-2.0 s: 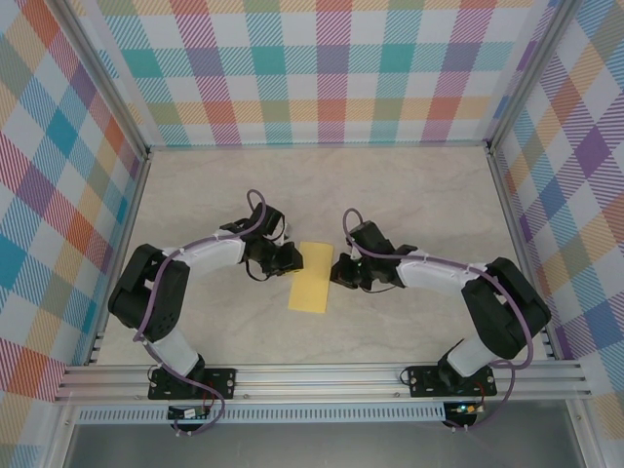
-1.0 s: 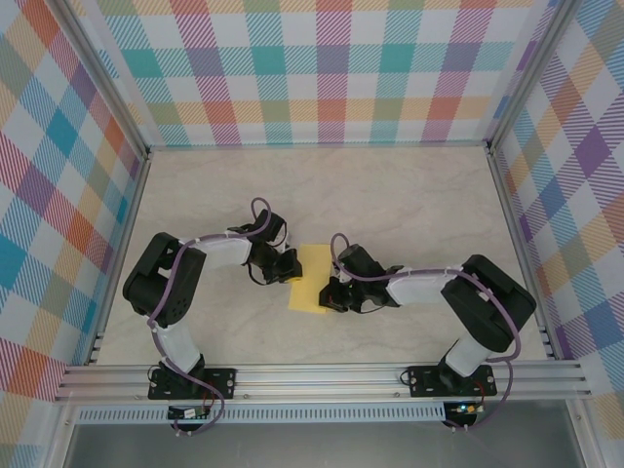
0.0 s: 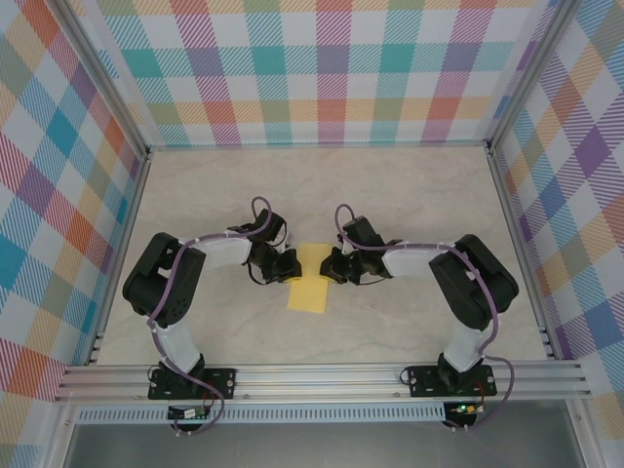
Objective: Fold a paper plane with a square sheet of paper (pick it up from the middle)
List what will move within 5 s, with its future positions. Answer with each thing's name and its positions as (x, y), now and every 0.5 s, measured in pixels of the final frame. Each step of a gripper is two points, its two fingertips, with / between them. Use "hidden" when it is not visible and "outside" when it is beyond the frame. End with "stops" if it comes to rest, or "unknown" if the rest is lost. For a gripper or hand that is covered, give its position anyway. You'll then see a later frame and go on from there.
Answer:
robot's left gripper: (298, 277)/(299, 276) (297, 278)/(299, 277) (297, 277)/(299, 276) (291, 266)/(301, 262) (280, 273)/(293, 265) (284, 277)/(296, 268) (285, 276)/(298, 267) (290, 277)/(303, 268) (297, 278)/(308, 271) stops
robot's right gripper: (320, 274)/(321, 275) (321, 256)/(323, 257) (325, 248)/(327, 249) (325, 245)/(328, 246) (324, 262)/(329, 265) (325, 272)/(328, 274) (326, 282)/(330, 284) (330, 285)/(333, 286) (330, 285)/(333, 286) (327, 282)/(334, 284) (314, 289)/(331, 288)

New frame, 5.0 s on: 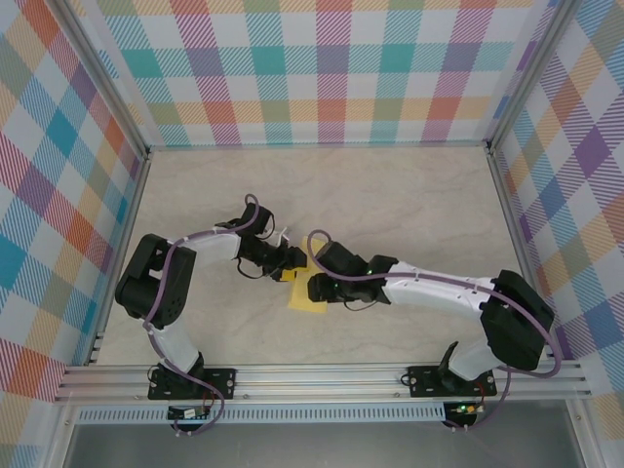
robot's left gripper: (301, 276)/(310, 270) (305, 271)/(312, 266) (306, 271)/(311, 266) (299, 270)/(306, 265) (269, 275)/(279, 269) (278, 289)/(283, 286) (295, 297)/(298, 296) (294, 301)/(296, 300) stops
robot's right gripper: (314, 290)/(331, 289) (294, 305)/(315, 298) (293, 304)/(311, 296) (304, 298)/(306, 297) (306, 296)/(307, 296) (313, 294)/(313, 294) (318, 288)/(318, 288) (325, 292)/(325, 291) (325, 287)/(325, 286) stops

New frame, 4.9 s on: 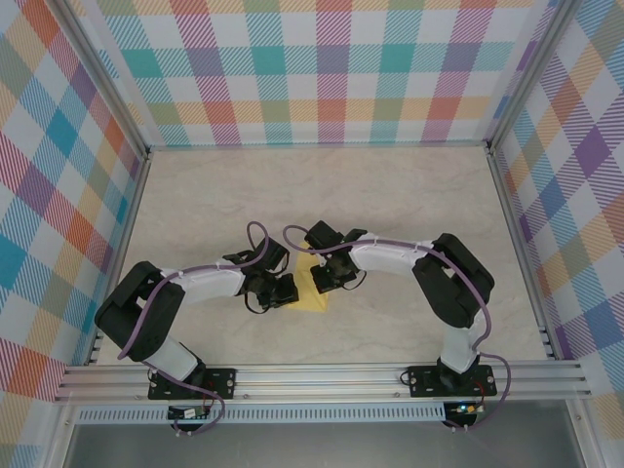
robot's left gripper: (293, 301)/(295, 300) (293, 301)/(295, 300) (293, 301)/(295, 301) (293, 301)/(295, 301) (293, 301)/(295, 301) (293, 301)/(295, 300) (293, 268)/(293, 268) (303, 270)/(303, 270) (309, 274)/(309, 274) (306, 282)/(306, 282) (307, 283)/(307, 283)
robot's right gripper: (325, 285)/(325, 285) (326, 285)/(326, 285) (327, 285)/(327, 285) (327, 282)/(327, 282) (326, 283)/(326, 283) (326, 283)/(326, 283) (326, 284)/(326, 284) (326, 284)/(326, 284) (326, 284)/(326, 284) (325, 285)/(326, 284) (319, 273)/(333, 270)

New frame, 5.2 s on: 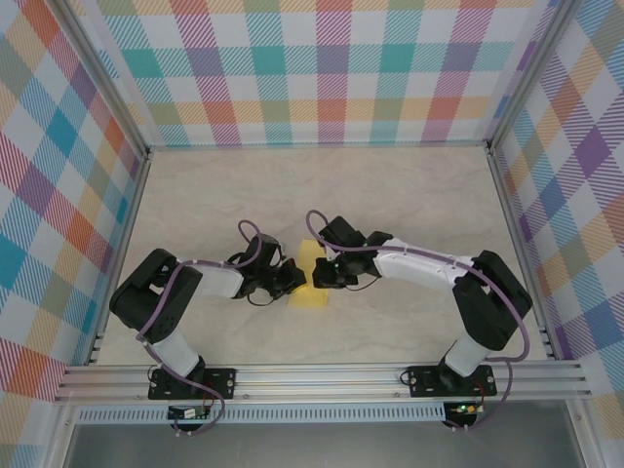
robot's right gripper: (316, 283)/(319, 283) (307, 288)/(309, 288) (314, 298)/(316, 299) (308, 297)/(311, 297) (311, 303)/(313, 303) (313, 306)/(316, 306) (311, 300)/(313, 301) (315, 307)/(316, 307) (317, 309)/(319, 310) (318, 311)/(320, 312) (323, 315)/(325, 316)

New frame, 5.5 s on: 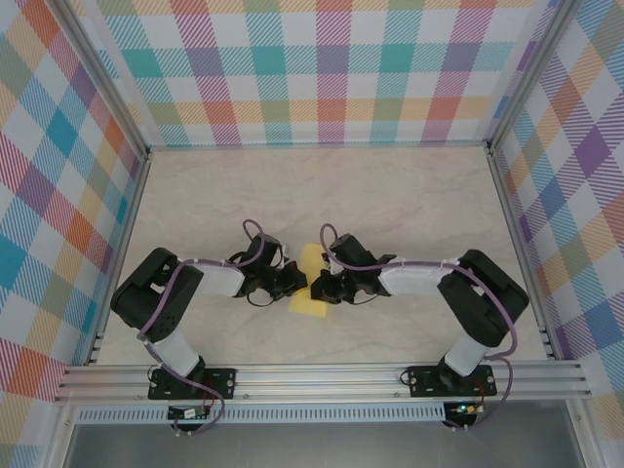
robot's left gripper: (308, 286)/(308, 286) (308, 286)/(308, 286) (298, 272)/(298, 272) (294, 258)/(294, 258) (307, 279)/(307, 279) (306, 283)/(306, 283) (306, 282)/(306, 282) (306, 282)/(306, 282) (306, 282)/(306, 282) (305, 282)/(305, 282) (301, 266)/(302, 265)
robot's right gripper: (311, 298)/(312, 298) (318, 306)/(318, 306) (318, 307)/(318, 307) (318, 307)/(318, 307) (319, 308)/(320, 308) (312, 299)/(314, 299) (310, 300)/(312, 301) (329, 319)/(332, 319) (317, 299)/(320, 300) (320, 310)/(323, 310) (319, 311)/(320, 311)

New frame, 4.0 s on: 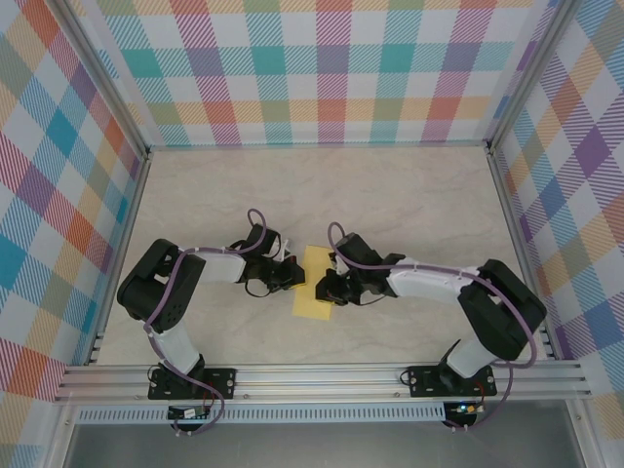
robot's left gripper: (306, 282)/(306, 282) (305, 282)/(305, 282) (301, 266)/(302, 265) (307, 294)/(308, 294) (307, 283)/(307, 283) (313, 285)/(313, 285) (307, 283)/(307, 283) (292, 264)/(293, 264) (304, 283)/(305, 283) stops
robot's right gripper: (316, 299)/(320, 300) (320, 310)/(323, 311) (319, 311)/(320, 311) (319, 311)/(320, 311) (318, 312)/(319, 312) (319, 311)/(319, 312) (319, 312)/(320, 312) (319, 311)/(320, 311) (320, 311)/(321, 311) (315, 307)/(316, 307) (330, 324)/(334, 325)

